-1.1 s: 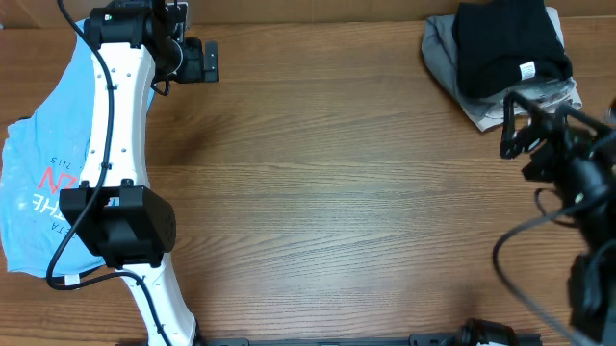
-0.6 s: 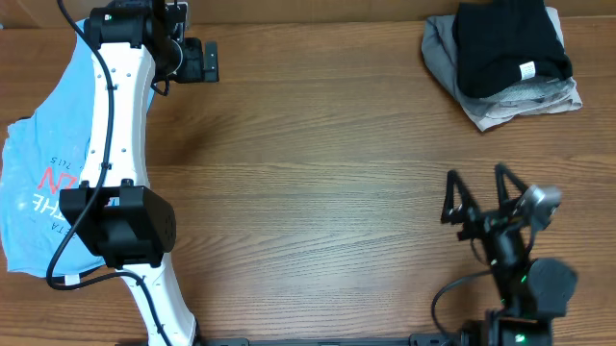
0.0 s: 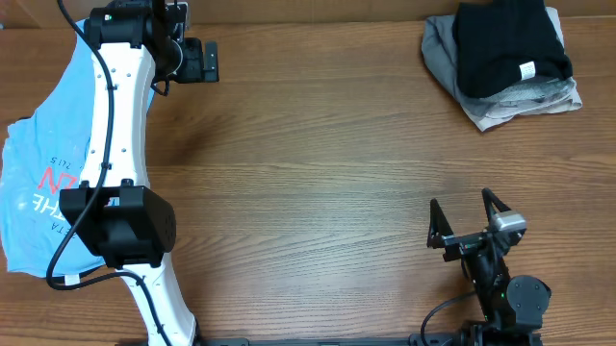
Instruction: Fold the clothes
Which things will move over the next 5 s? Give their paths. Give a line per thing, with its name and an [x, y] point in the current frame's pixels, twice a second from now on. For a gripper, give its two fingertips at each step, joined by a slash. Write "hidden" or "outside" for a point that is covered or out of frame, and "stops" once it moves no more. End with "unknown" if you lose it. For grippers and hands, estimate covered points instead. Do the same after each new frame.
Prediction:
robot's left gripper: [168, 76]/[215, 71] [168, 76]/[215, 71] [167, 76]/[214, 71] [162, 47]/[219, 47] [101, 133]/[167, 126] [132, 148]/[193, 149] [156, 183]/[209, 185] [164, 204]/[213, 203] stops

